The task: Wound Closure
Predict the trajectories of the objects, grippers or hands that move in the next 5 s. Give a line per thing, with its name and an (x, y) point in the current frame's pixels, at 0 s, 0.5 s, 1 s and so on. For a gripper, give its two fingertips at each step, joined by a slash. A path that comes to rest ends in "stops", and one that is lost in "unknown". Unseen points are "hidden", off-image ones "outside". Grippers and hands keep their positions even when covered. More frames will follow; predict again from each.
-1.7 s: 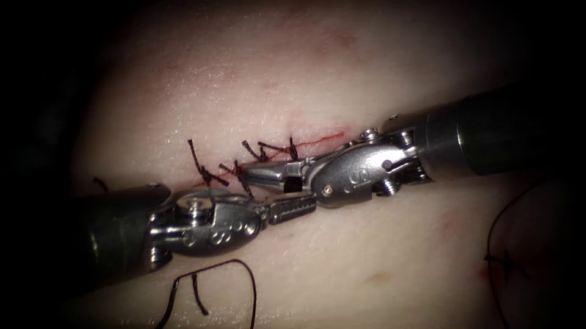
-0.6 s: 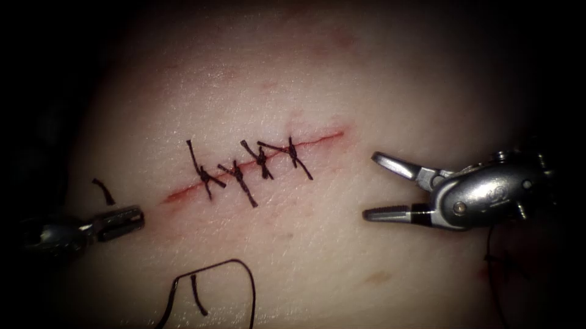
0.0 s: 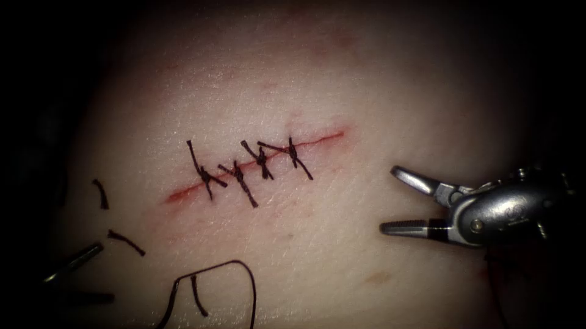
curved suture needle: (168, 308) (169, 313) (170, 318) (170, 324) (171, 322) (172, 321) (172, 320) (172, 320) (175, 318) (181, 319) (210, 283)
long black suture thread: (231, 283) (227, 288) (223, 292) (220, 297) (219, 292) (219, 288) (218, 283) (218, 283) (227, 287) (238, 306) (285, 283)
short black suture offcut: (198, 295) (207, 305) (217, 314) (226, 324) stops
left gripper: (102, 247)/(114, 298) (104, 270)/(114, 308) (107, 293)/(114, 317) (110, 316)/(114, 327) (130, 314)/(134, 324) (150, 311)/(153, 320) (169, 309)/(172, 316) (170, 315)/(174, 323) (173, 307)/(178, 317) (184, 314)/(190, 323) (219, 275)/(228, 288)
right gripper: (392, 170)/(381, 228) (385, 172)/(374, 229) (378, 173)/(367, 231) (372, 175)/(360, 232) (367, 179)/(355, 236) (362, 184)/(351, 241) (357, 188)/(346, 245) (352, 187)/(341, 244) (349, 188)/(338, 245) (345, 190)/(334, 247) (379, 177)/(363, 236)

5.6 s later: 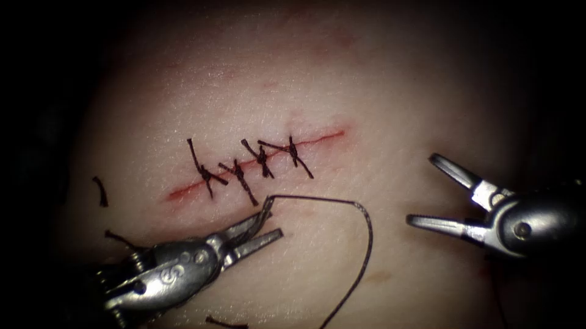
curved suture needle: (253, 228) (317, 186) (309, 177) (309, 187) (316, 198) (316, 200) (323, 200) (324, 206) (317, 218) (312, 226) (310, 228)
long black suture thread: (353, 242) (417, 215) (412, 210) (407, 215) (394, 219) (413, 219) (421, 213) (416, 211) (408, 215) (402, 219) (399, 223)
left gripper: (269, 213)/(281, 233) (326, 165)/(339, 185) (320, 150)/(334, 167) (320, 159)/(335, 175) (330, 170)/(340, 186) (313, 177)/(362, 238) (305, 199)/(353, 292) (302, 199)/(334, 294) (299, 177)/(320, 261) (300, 171)/(313, 246) (309, 189)/(316, 256)
right gripper: (431, 157)/(407, 219) (474, 138)/(437, 207) (357, 189)/(351, 198) (343, 161)/(310, 202) (330, 154)/(302, 186) (347, 150)/(331, 171) (356, 145)/(346, 164) (349, 152)/(342, 173) (336, 167)/(333, 190) (328, 178)/(326, 203) (326, 183)/(324, 209)

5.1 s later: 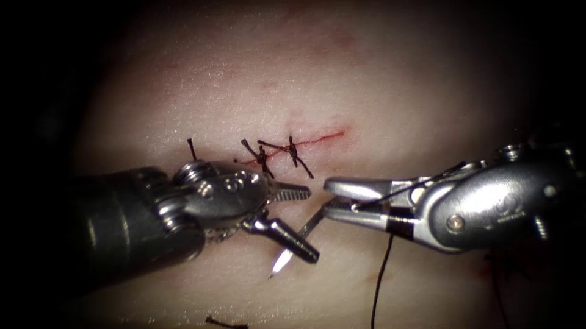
curved suture needle: (309, 228) (309, 235) (303, 245) (309, 253) (313, 252) (319, 247) (323, 226) (329, 183) (334, 141) (333, 119) (322, 127)
long black suture thread: (398, 224) (396, 228) (398, 238) (407, 233) (409, 238) (409, 237) (406, 228) (402, 211) (398, 193) (394, 183) (389, 184)
left gripper: (310, 193)/(317, 259) (326, 228)/(329, 242) (319, 239)/(320, 253) (329, 243)/(329, 257) (333, 239)/(332, 252) (323, 227)/(332, 266) (309, 200)/(330, 270) (313, 182)/(328, 229) (317, 164)/(325, 187) (318, 157)/(321, 166) (313, 169)/(317, 178)
right gripper: (325, 184)/(323, 210) (324, 190)/(322, 215) (340, 159)/(326, 241) (339, 156)/(320, 233) (320, 172)/(307, 227) (310, 192)/(302, 218) (312, 177)/(305, 201) (314, 139)/(309, 161) (317, 101)/(313, 121) (314, 82)/(310, 100) (301, 91)/(299, 107)

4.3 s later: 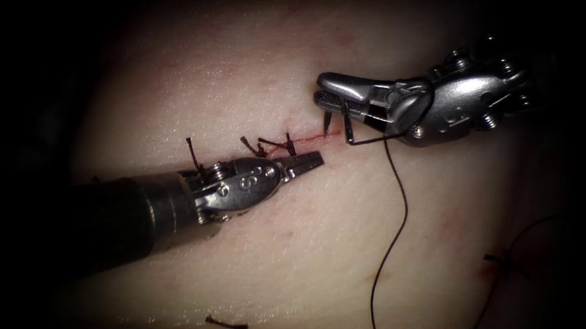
curved suture needle: (337, 115) (326, 124) (315, 132) (306, 152) (316, 163) (327, 162) (332, 149) (336, 133) (338, 123) (341, 131) (347, 121)
long black suture thread: (396, 183) (391, 183) (386, 184) (381, 191) (385, 190) (390, 186) (394, 179) (398, 174) (394, 169) (403, 174) (406, 167)
left gripper: (320, 153)/(323, 162) (315, 164)/(319, 173) (310, 176)/(314, 185) (306, 185)/(309, 193) (307, 184)/(310, 193) (309, 184)/(313, 193) (314, 171)/(318, 181) (333, 154)/(337, 164) (340, 168)/(343, 177) (331, 173)/(334, 183) (328, 176)/(332, 187)
right gripper: (319, 79)/(315, 97) (306, 88)/(303, 104) (294, 97)/(292, 112) (285, 118)/(284, 133) (296, 134)/(295, 148) (309, 139)/(306, 152) (315, 126)/(312, 141) (319, 108)/(316, 124) (319, 100)/(317, 117) (319, 103)/(317, 119) (325, 93)/(322, 110)

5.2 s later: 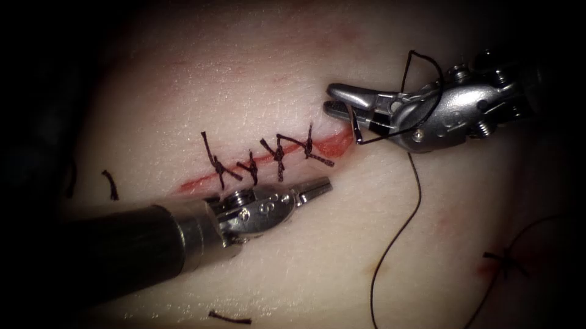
curved suture needle: (349, 117) (344, 116) (342, 116) (345, 117) (344, 118) (344, 115) (333, 106) (324, 113) (321, 131) (320, 139) (319, 138)
left gripper: (327, 177)/(331, 188) (336, 164)/(341, 175) (336, 144)/(340, 154) (347, 140)/(351, 150) (345, 154)/(350, 164) (342, 161)/(346, 172) (336, 166)/(341, 176) (334, 171)/(337, 179) (333, 175)/(336, 182) (332, 171)/(339, 188) (329, 161)/(344, 196)
right gripper: (328, 90)/(324, 107) (324, 88)/(320, 106) (323, 89)/(318, 107) (325, 91)/(320, 108) (324, 88)/(320, 106) (329, 82)/(325, 100) (322, 69)/(319, 88) (306, 68)/(304, 86) (297, 87)/(296, 102) (303, 95)/(304, 113) (319, 94)/(322, 120)

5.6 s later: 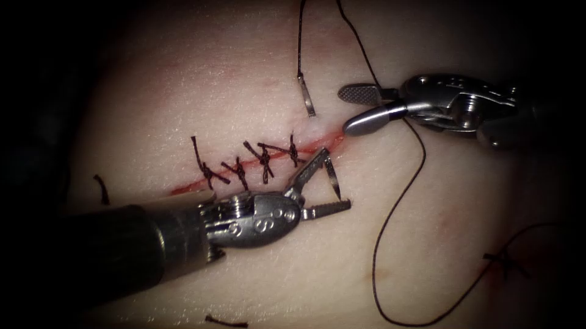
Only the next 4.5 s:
curved suture needle: (319, 138) (318, 131) (325, 150) (333, 148) (340, 140) (347, 133) (359, 145) (362, 154) (365, 160) (367, 171)
long black suture thread: (398, 169) (398, 164) (417, 142) (419, 131) (416, 123) (413, 116) (411, 121) (404, 127) (398, 133) (398, 133)
left gripper: (326, 150)/(350, 205) (331, 132)/(349, 178) (354, 173)/(363, 194) (367, 181)/(373, 200) (378, 182)/(383, 203) (389, 182)/(393, 207) (397, 194)/(400, 218) (399, 201)/(401, 222) (388, 193)/(397, 240) (356, 166)/(385, 279)
right gripper: (339, 93)/(344, 130) (337, 98)/(342, 135) (354, 93)/(358, 131) (364, 101)/(370, 135) (373, 113)/(381, 141) (382, 124)/(392, 147) (381, 127)/(394, 146) (359, 137)/(372, 154) (341, 143)/(350, 158) (343, 144)/(348, 154)

